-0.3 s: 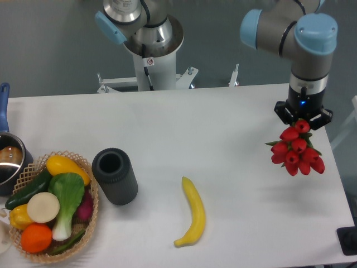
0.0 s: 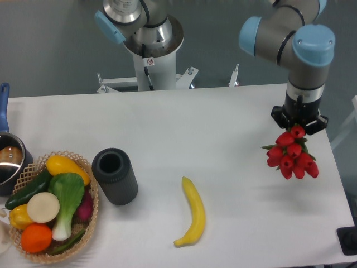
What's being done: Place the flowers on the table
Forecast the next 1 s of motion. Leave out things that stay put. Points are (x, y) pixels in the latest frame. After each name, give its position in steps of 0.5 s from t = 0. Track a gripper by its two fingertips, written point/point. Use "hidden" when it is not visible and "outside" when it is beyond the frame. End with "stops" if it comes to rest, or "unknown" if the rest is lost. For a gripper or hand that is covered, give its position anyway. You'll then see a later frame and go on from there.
red tulip bouquet: (292, 153) (257, 173) (247, 186)
robot gripper: (293, 133)/(303, 135) (263, 155)/(273, 157) (254, 152)/(283, 162)

